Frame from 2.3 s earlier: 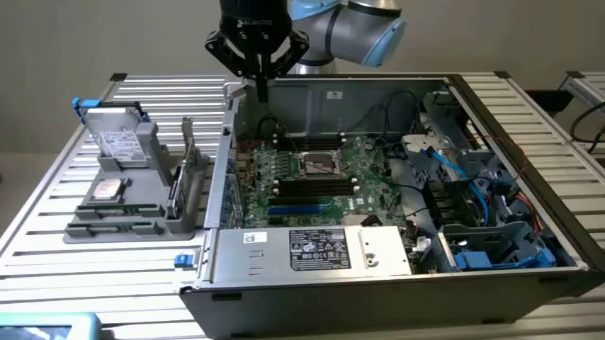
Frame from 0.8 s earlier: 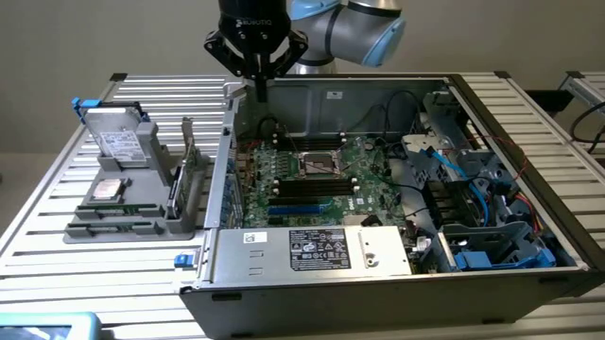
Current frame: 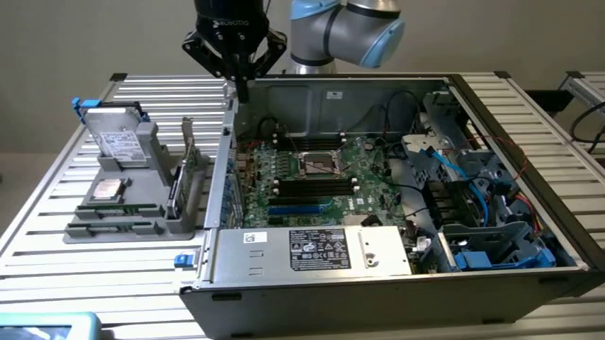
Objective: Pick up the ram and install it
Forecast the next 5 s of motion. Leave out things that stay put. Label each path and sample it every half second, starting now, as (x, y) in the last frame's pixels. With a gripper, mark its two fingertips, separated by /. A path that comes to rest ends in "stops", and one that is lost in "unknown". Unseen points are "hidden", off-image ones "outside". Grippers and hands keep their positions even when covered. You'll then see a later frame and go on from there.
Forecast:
gripper: (244, 100)/(243, 100) (231, 103)/(231, 103) (220, 107)/(220, 107) (208, 110)/(208, 110) (198, 113)/(198, 113) (187, 117)/(187, 117) (178, 123)/(178, 123) (165, 127)/(165, 127) (150, 131)/(150, 131) (135, 137)/(135, 137) (124, 144)/(124, 144)

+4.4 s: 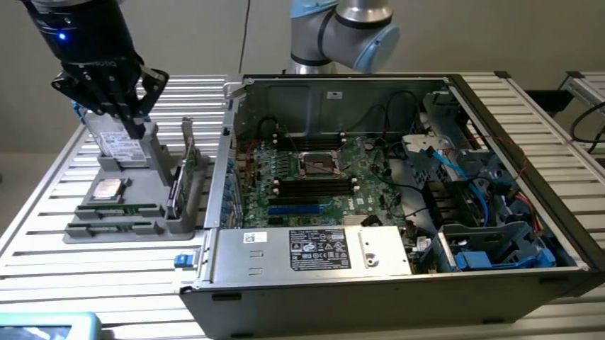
gripper: (138, 136)/(138, 136) (126, 143)/(126, 143) (116, 150)/(116, 150) (108, 156)/(107, 156) (100, 161)/(100, 161) (91, 165)/(91, 165) (86, 167)/(86, 167) stops

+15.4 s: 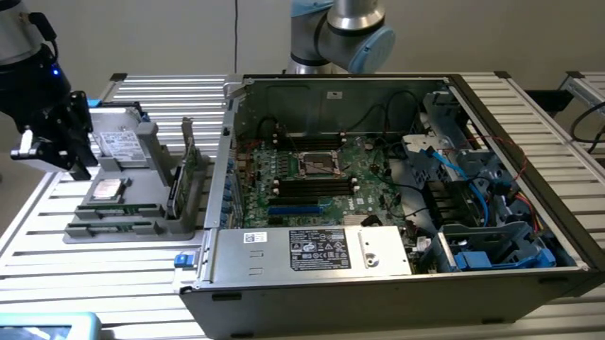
gripper: (89, 168)/(84, 178) (91, 168)/(84, 181) (93, 173)/(86, 186) (95, 179)/(88, 192) (96, 185)/(89, 199) (95, 190)/(88, 205) (98, 194)/(92, 209) (104, 198)/(97, 212) (107, 201)/(101, 216) (110, 204)/(104, 218) (114, 207)/(107, 221)

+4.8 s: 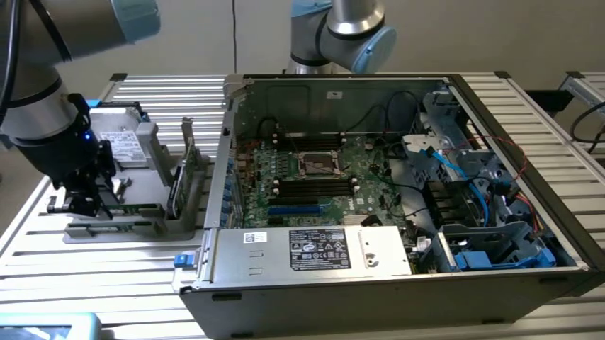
gripper: (112, 206)/(105, 220) (115, 208)/(109, 222) (117, 212)/(112, 226) (120, 215)/(114, 229) (121, 217)/(116, 231) (123, 218)/(117, 232) (123, 219)/(118, 233) (123, 220)/(118, 233) (123, 222)/(119, 231) (121, 226)/(120, 227) (117, 220)/(116, 221)

